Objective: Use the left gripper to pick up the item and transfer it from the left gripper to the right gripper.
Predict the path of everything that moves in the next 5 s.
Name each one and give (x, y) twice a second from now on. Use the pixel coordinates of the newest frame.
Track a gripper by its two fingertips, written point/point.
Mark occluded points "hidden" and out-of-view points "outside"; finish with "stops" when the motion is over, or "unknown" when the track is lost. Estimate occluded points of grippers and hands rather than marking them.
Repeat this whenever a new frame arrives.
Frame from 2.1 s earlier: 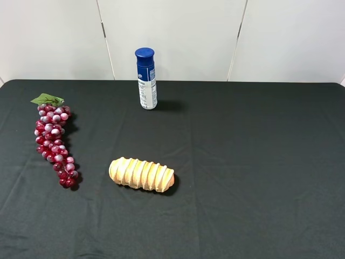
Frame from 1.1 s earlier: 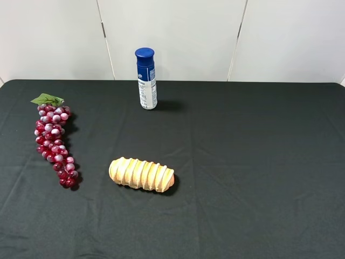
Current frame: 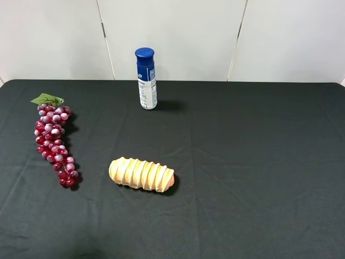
bunch of red grapes: (54, 139) (54, 139) (54, 139) (54, 139) (54, 139) (53, 140) (40, 146) (20, 156) (7, 160) (10, 121) (53, 89)
left gripper: outside (13, 143)/(0, 157) (60, 154)/(13, 168) (76, 161)/(32, 174) (74, 161)/(44, 173) (61, 164)/(53, 169) (38, 157)/(31, 161) (7, 147)/(1, 151) outside outside (47, 56)/(42, 61)

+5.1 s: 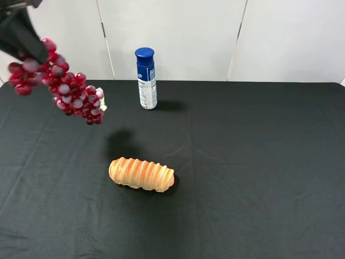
bunch of red grapes: (60, 84) (106, 97) (160, 99) (173, 102) (174, 92) (183, 71) (187, 72) (187, 74) (186, 75) stops
left gripper: (47, 56)/(42, 61) (107, 58)/(101, 64) (156, 73)/(149, 79) (178, 71)/(172, 77) (187, 55)/(181, 61) (195, 28)/(189, 35) (194, 28)/(189, 34) (189, 28)/(195, 43) (182, 24)/(188, 40) outside (38, 54)/(39, 76)
right gripper: outside (325, 152)/(342, 133) (263, 134)/(301, 110) (208, 122)/(243, 90) (171, 108)/(208, 78) (154, 87)/(187, 64) (163, 84)/(177, 75) (164, 85)/(175, 78) stops

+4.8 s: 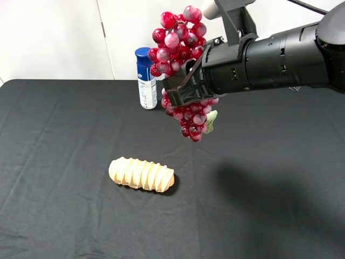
bunch of red grapes: (185, 75) (184, 78) (182, 84) (181, 87) (181, 87) (181, 87) (181, 87) (197, 91) (232, 99) (257, 114) (258, 124)
right gripper: (164, 85)/(174, 78) (163, 88)/(173, 81) (161, 94)/(172, 86) (161, 97)/(171, 89) (161, 97)/(171, 89) (160, 96)/(171, 89) (160, 96)/(171, 89) (177, 98)/(186, 90) (214, 102)/(219, 93) (240, 111)/(245, 102) (242, 116)/(251, 110)

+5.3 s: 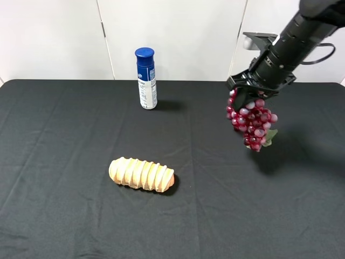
bunch of red grapes: (250, 116) (243, 139) (241, 140) stops
right gripper: (236, 109)/(245, 105) (228, 134)/(240, 131) (221, 140)/(245, 137) (216, 145)/(250, 142) (221, 119)/(255, 116) (235, 85)/(272, 83) (268, 83)/(313, 79) (313, 134)/(344, 125) (342, 173)/(344, 159) outside outside

